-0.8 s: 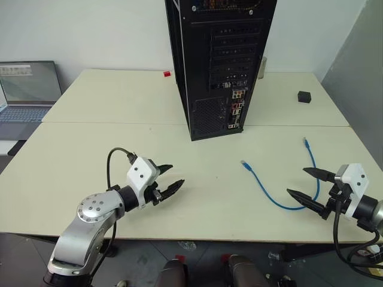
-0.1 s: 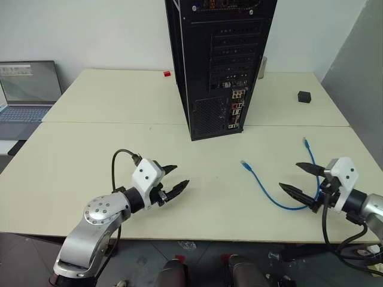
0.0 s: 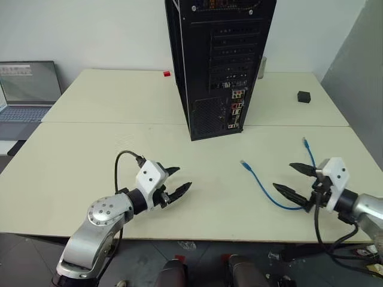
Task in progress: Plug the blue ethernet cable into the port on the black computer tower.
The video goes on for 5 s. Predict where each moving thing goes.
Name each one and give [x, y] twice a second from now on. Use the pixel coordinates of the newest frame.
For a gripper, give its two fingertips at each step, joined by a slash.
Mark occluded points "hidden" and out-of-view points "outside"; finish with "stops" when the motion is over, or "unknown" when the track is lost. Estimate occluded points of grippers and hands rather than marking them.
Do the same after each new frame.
blue ethernet cable: [287, 181] [287, 181] [287, 181] [280, 187] [273, 193] [271, 194] [270, 196] [269, 197] [268, 190] [268, 187] [268, 187]
left gripper: [180, 168]/[192, 182] [193, 170]/[204, 186] [197, 169]/[208, 186] [200, 173]/[208, 191] [206, 177]/[211, 194] [209, 181]/[212, 192] [211, 184]/[212, 190] [212, 182]/[210, 189] [208, 172]/[206, 180] [206, 167]/[203, 175] [205, 167]/[203, 175]
right gripper: [289, 164]/[272, 184] [268, 166]/[251, 180] [255, 167]/[244, 174] [238, 174]/[235, 179] [222, 181]/[222, 186] [218, 182]/[218, 188] [224, 177]/[223, 189] [229, 166]/[225, 187] [216, 168]/[210, 187] [209, 171]/[206, 181] [210, 172]/[208, 177]

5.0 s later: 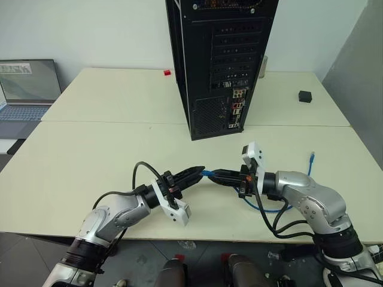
blue ethernet cable: [268, 187] [273, 184] [277, 167] [282, 157] [282, 156] [282, 156] [282, 157] [282, 157] [281, 157] [279, 154] [276, 153]
left gripper: [205, 167]/[203, 175] [202, 166]/[205, 183] [196, 144]/[211, 158] [194, 132]/[216, 142] [194, 130]/[216, 140] [193, 131]/[216, 141] [193, 132]/[216, 142] [192, 131]/[215, 141] stops
right gripper: [210, 172]/[208, 177] [220, 166]/[217, 172] [237, 132]/[233, 136] [244, 116]/[240, 118] [244, 112]/[240, 114] [243, 111]/[239, 113] [242, 109]/[238, 111] [241, 109]/[237, 111] [241, 109]/[237, 111] [239, 108]/[235, 110] [238, 107]/[232, 109]

